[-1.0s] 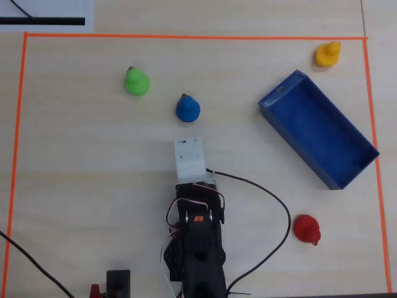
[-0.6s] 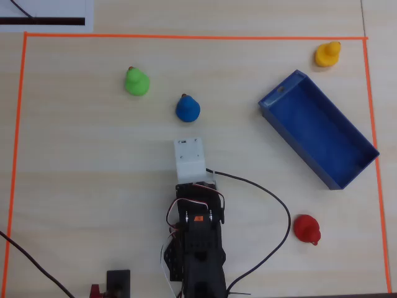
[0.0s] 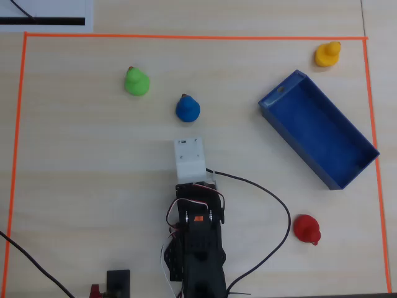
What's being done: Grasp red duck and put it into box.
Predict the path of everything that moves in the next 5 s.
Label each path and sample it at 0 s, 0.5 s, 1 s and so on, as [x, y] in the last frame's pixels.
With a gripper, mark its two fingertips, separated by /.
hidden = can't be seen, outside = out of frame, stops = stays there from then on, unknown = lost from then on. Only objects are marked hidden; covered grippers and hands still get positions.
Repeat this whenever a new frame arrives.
black robot gripper: [192, 185]/[198, 184] [189, 186]/[195, 184] [189, 186]/[195, 184] [188, 180]/[194, 179] [215, 145]/[221, 146] [302, 160]/[311, 176] [308, 216]/[312, 239] [306, 227]/[306, 256] [311, 224]/[309, 255] [311, 219]/[309, 251] [311, 223]/[310, 248]

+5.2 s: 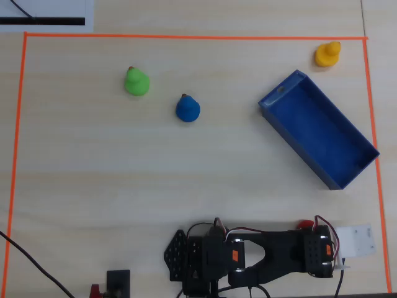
red duck: [308, 234] [310, 237] [360, 198] [339, 139] [340, 143] [341, 148] [342, 152] [341, 150] [341, 148] stops
black robot gripper: [311, 227]/[310, 246] [310, 230]/[310, 246] [360, 192]/[362, 210] [337, 133]/[344, 148] [325, 126]/[337, 145] [312, 119]/[329, 142] [300, 112]/[321, 138] [261, 138]/[277, 155] [223, 164]/[233, 171] [191, 185]/[198, 184] [190, 186]/[196, 184]

